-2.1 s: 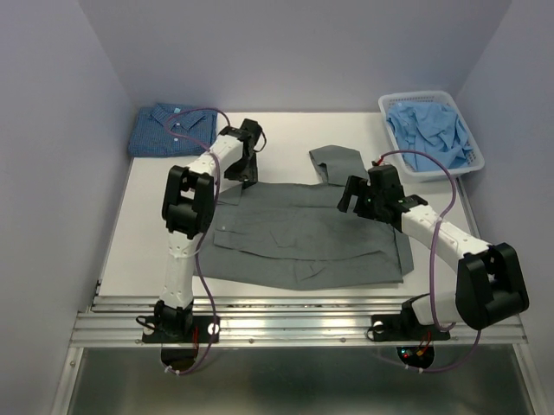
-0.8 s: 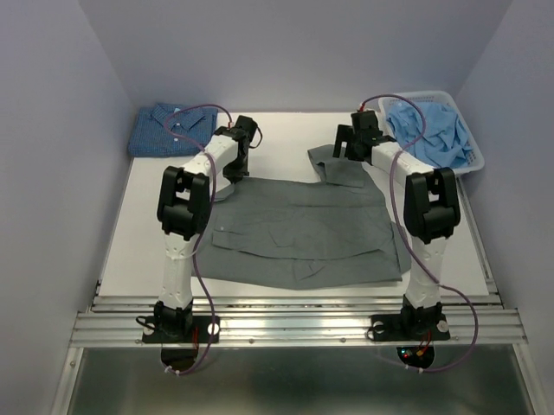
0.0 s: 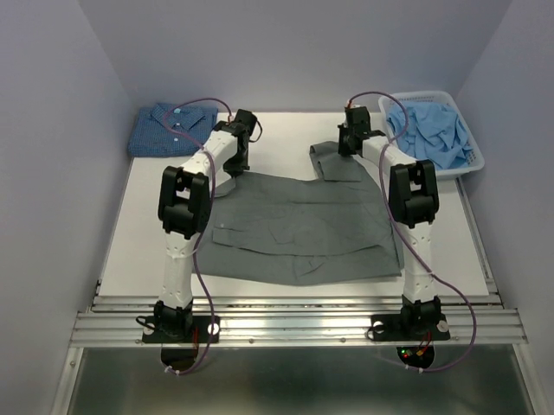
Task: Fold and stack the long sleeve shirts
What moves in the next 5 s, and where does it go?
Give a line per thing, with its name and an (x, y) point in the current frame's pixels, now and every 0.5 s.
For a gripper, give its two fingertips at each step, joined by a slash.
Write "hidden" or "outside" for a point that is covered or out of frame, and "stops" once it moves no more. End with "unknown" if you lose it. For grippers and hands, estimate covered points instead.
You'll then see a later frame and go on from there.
robot's left gripper: (234, 176)/(234, 176) (227, 176)/(227, 176) (228, 190)/(228, 190) (225, 193)/(225, 193) (219, 199)/(219, 199) (210, 208)/(230, 209) (218, 199)/(246, 198) (296, 201)/(322, 206) (324, 221)/(347, 227) (330, 215)/(353, 219) (344, 213)/(344, 213)
robot's right gripper: (344, 149)/(344, 149) (353, 129)/(353, 129) (358, 163)/(358, 163) (362, 184)/(362, 184) (358, 181)/(358, 181) (348, 182)/(349, 182) (337, 172)/(344, 174) (355, 147)/(382, 153) (382, 162)/(410, 172) stops

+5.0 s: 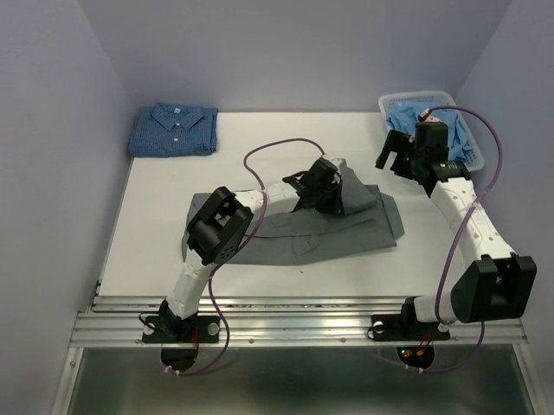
robot's left gripper: (343, 213)/(343, 213) (341, 222)/(341, 222) (318, 220)/(318, 220) (291, 202)/(291, 202) (280, 177)/(280, 177) (275, 196)/(275, 196) (263, 198)/(263, 198) (249, 225)/(254, 210) (218, 214)/(233, 190) (273, 206)/(300, 198) (269, 212)/(295, 204)
robot's right gripper: (379, 161)/(407, 170) (378, 164)/(406, 173) (377, 164)/(404, 173) (376, 164)/(404, 173) (370, 166)/(396, 174) (364, 176)/(389, 184) (363, 176)/(389, 184) (362, 179)/(387, 187) (360, 181)/(386, 188) (326, 191)/(350, 193) (318, 194)/(341, 199)

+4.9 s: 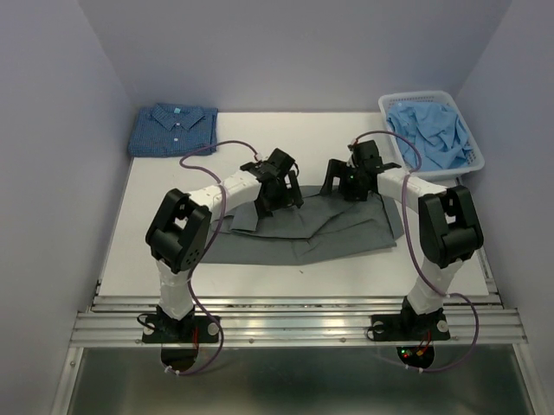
grey long sleeve shirt: (294, 226) (291, 226) (288, 227) (288, 227) (278, 219) (279, 210) (290, 204) stops
robot's left gripper: (272, 214)/(298, 206) (232, 217)/(255, 204) (176, 220)/(196, 203) (207, 204)/(232, 191) (222, 217)/(246, 207) (243, 230)/(267, 219) (271, 248)/(297, 239) (273, 230)/(302, 226) (219, 264)/(246, 253) (247, 270)/(253, 267) (254, 271)/(254, 271)
robot's right gripper: (319, 193)/(342, 199) (319, 193)/(342, 198) (322, 192)/(346, 197) (330, 189)/(354, 193) (336, 220)/(360, 228) (306, 142)/(327, 144) (302, 137)/(321, 134) (315, 117)/(337, 114) (321, 205)/(344, 207) (316, 275)/(337, 281) (312, 280)/(322, 284)

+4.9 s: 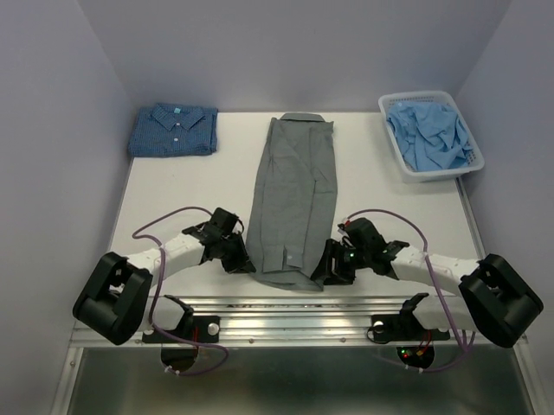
grey long sleeve shirt: (293, 203) (295, 203) (296, 184) (296, 170) (297, 167) (297, 165) (296, 164) (296, 164) (299, 167) (303, 170) (303, 170)
robot's left gripper: (254, 270)/(254, 270) (258, 272)/(258, 272) (270, 220)/(270, 220) (276, 171)/(276, 171) (276, 161)/(276, 161) (271, 172)/(271, 172) (260, 167)/(282, 157) (260, 157)/(283, 147) (278, 203)/(298, 194) (267, 204)/(290, 197) (266, 183)/(288, 175)
robot's right gripper: (311, 278)/(323, 283) (321, 281)/(321, 281) (319, 230)/(319, 230) (326, 184)/(326, 184) (320, 172)/(320, 172) (319, 169)/(322, 169) (307, 156)/(329, 163) (299, 164)/(317, 171) (302, 189)/(319, 198) (306, 196)/(323, 204) (291, 156)/(306, 163)

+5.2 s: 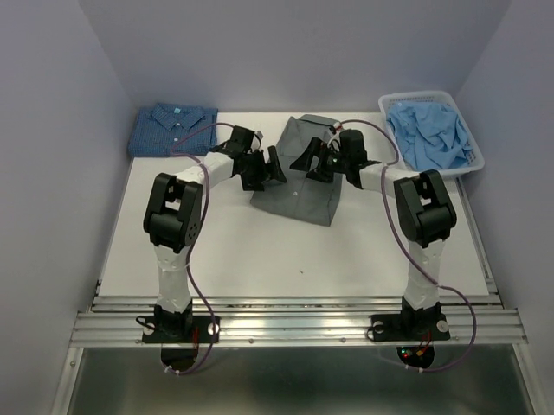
grey long sleeve shirt: (303, 170) (312, 183) (310, 197) (305, 212) (302, 221) (303, 217) (298, 216) (288, 222) (285, 226) (286, 227) (291, 227)
robot's left gripper: (265, 189)/(286, 181) (259, 192)/(280, 184) (231, 176)/(253, 166) (233, 237)/(254, 224) (256, 239)/(259, 237) (257, 232)/(257, 232) (255, 211)/(255, 211) (259, 204)/(259, 204) (252, 207)/(252, 207) (257, 211)/(257, 211) (287, 205)/(287, 205)
robot's right gripper: (290, 167)/(305, 175) (302, 183)/(318, 191) (279, 217)/(296, 226) (291, 193)/(313, 199) (297, 204)/(323, 205) (302, 211)/(304, 211) (276, 234)/(277, 234) (252, 240)/(255, 239) (275, 216)/(295, 212) (326, 219)/(333, 219) (326, 222)/(328, 222)

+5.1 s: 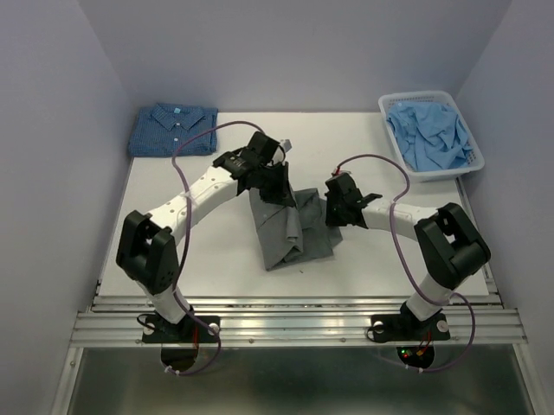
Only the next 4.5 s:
grey long sleeve shirt: (293, 227) (297, 229) (299, 227) (298, 224) (298, 221) (298, 217) (296, 216) stops
robot's left gripper: (294, 204)/(294, 204) (321, 216)/(321, 216) (322, 214)/(325, 213) (313, 198)/(340, 195) (289, 182)/(314, 176) (282, 207)/(304, 200) (273, 197)/(297, 190) (285, 189)/(307, 183) (282, 196)/(303, 189) (276, 196)/(297, 189)
robot's right gripper: (325, 222)/(328, 222) (325, 221)/(327, 222) (326, 227)/(330, 227) (330, 204)/(352, 206) (298, 218)/(317, 217) (308, 220)/(328, 223) (306, 205)/(326, 205) (285, 228)/(300, 228) (294, 231)/(307, 235) (302, 227)/(316, 228)

